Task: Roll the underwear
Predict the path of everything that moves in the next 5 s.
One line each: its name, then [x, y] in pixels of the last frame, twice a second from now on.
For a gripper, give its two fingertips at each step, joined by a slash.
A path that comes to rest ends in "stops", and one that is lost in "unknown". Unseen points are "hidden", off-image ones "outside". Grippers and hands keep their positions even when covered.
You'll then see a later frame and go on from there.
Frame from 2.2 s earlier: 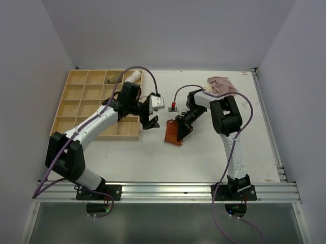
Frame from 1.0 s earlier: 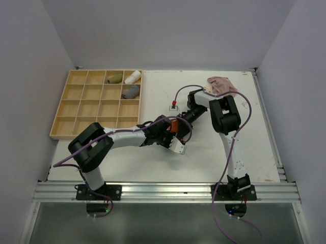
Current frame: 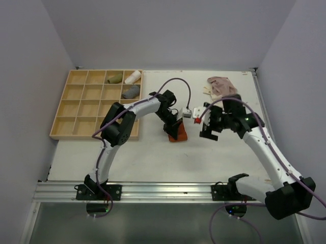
robot's left gripper: [177, 139]/[177, 139] [177, 139]/[177, 139] [176, 139]/[176, 140] [176, 139]/[176, 140] [170, 132]/[170, 134] [113, 61]/[128, 73] [116, 82]/[130, 98] [166, 134]/[166, 148] [172, 134]/[172, 145] [174, 140]/[174, 141] [176, 142]/[176, 142]
robot's right gripper: [203, 133]/[206, 115] [186, 151]/[183, 138] [184, 148]/[181, 136] [180, 144]/[178, 135] [177, 139]/[177, 138] [178, 140]/[178, 139] [175, 140]/[175, 139] [176, 139]/[175, 139] [176, 140]/[176, 139] [178, 139]/[176, 135] [198, 106]/[201, 98]

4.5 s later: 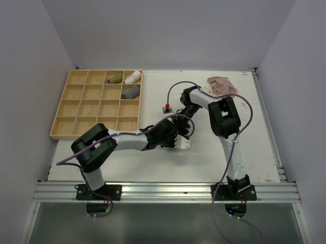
robot's left gripper: [174, 139]/[174, 140] [175, 143]/[175, 143] [177, 139]/[177, 139] [177, 138]/[177, 140] [176, 138]/[176, 140] [142, 88]/[147, 95] [149, 122]/[152, 134] [163, 135]/[163, 146] [171, 139]/[170, 142] [174, 141]/[174, 145] [174, 139]/[174, 140]
robot's right gripper: [177, 140]/[176, 137] [194, 106]/[197, 98] [199, 139]/[200, 128] [182, 144]/[181, 132] [181, 137]/[180, 136] [179, 139]/[178, 138] [174, 139]/[174, 139] [174, 141]/[174, 141] [175, 142]/[175, 141] [189, 121]/[189, 116] [191, 141]/[190, 132]

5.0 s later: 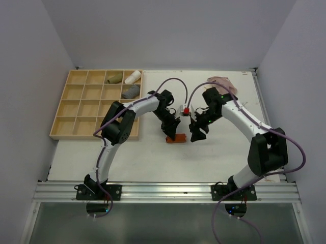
orange underwear: [176, 138] [176, 139] [176, 139] [174, 137] [173, 135] [172, 139] [171, 143] [172, 144] [172, 144] [166, 127] [149, 112]
robot's left gripper: [174, 139]/[174, 140] [174, 139]/[174, 140] [174, 138]/[174, 140] [169, 132]/[170, 135] [138, 92]/[143, 98] [156, 135]/[157, 146] [167, 134]/[167, 145] [171, 136]/[170, 147] [172, 142]/[171, 144] [165, 139]/[165, 142] [121, 77]/[123, 79]
robot's right gripper: [191, 141]/[190, 132] [180, 142]/[179, 132] [180, 143]/[179, 136] [178, 137]/[177, 135] [176, 136]/[176, 135] [172, 139]/[172, 138] [173, 142]/[173, 141] [173, 142]/[174, 141] [176, 141]/[176, 140] [200, 116]/[205, 112] [205, 125]/[211, 122]

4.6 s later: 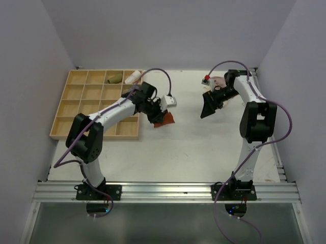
orange underwear: [164, 120] [143, 109] [122, 97] [112, 92] [113, 93] [113, 93] [114, 93] hidden [114, 93] [114, 93] hidden
pink underwear with cream waistband: [221, 90] [221, 90] [221, 90] [221, 90] [221, 90] [221, 90] [221, 90] [221, 90] [221, 90] [219, 95] [211, 110]
robot's left gripper: [162, 120]/[163, 122] [105, 79]/[108, 80] [103, 86]/[105, 87] [113, 96]/[115, 97] [112, 93]/[117, 97] [111, 88]/[117, 93] [113, 64]/[125, 76] [151, 92]/[160, 103] [148, 86]/[159, 95] [135, 84]/[146, 91] [139, 86]/[147, 96]
robot's right gripper: [201, 117]/[206, 113] [207, 124]/[215, 122] [208, 127]/[217, 124] [208, 127]/[217, 125] [208, 127]/[217, 125] [208, 127]/[217, 125] [210, 116]/[220, 112] [212, 116]/[223, 108] [213, 106]/[225, 102] [220, 102]/[220, 101] [211, 108]/[211, 108]

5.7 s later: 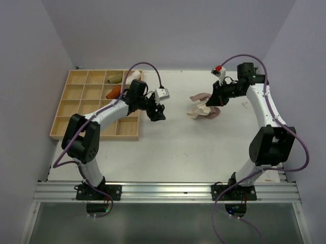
pink underwear with cream waistband: [205, 106] [199, 106] [197, 107] [197, 106] [196, 105] [195, 104] [190, 136] [188, 115] [174, 116] [174, 117] [180, 122]
robot's left gripper: [162, 110]/[165, 118] [176, 115]/[180, 128] [178, 109]/[182, 124] [181, 108]/[185, 122] [184, 105]/[187, 111] [173, 100]/[173, 100] [166, 116]/[166, 116] [174, 93]/[178, 99] [160, 94]/[165, 102] [162, 108]/[167, 115] [162, 115]/[167, 122]
robot's right gripper: [207, 104]/[207, 104] [203, 95]/[203, 95] [200, 92]/[200, 92] [200, 89]/[200, 89] [199, 88]/[199, 88] [209, 92]/[209, 92] [212, 127]/[212, 127] [212, 104]/[219, 110] [204, 113]/[208, 113] [195, 120]/[199, 120] [202, 133]/[205, 133]

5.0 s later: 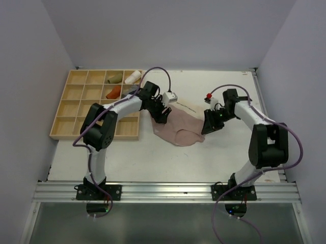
pink underwear with cream waistband: [180, 123] [181, 123] [181, 123] [183, 122] [191, 120] [193, 119] [189, 122] [187, 124] stops
robot's left gripper: [162, 115]/[167, 123] [163, 120]/[167, 128] [161, 120]/[165, 129] [159, 119]/[163, 128] [160, 120]/[164, 128] [168, 101]/[171, 107] [160, 116]/[163, 119] [162, 107]/[166, 113] [171, 103]/[176, 109] [170, 108]/[174, 113] [169, 108]/[174, 113]
robot's right gripper: [202, 133]/[205, 133] [211, 122]/[218, 128] [207, 115]/[212, 119] [209, 113]/[209, 113] [212, 113]/[219, 114] [210, 113]/[212, 113] [206, 134]/[206, 134] [211, 128]/[214, 128] [215, 136]/[220, 135] [215, 133]/[219, 132] [213, 131]/[216, 130]

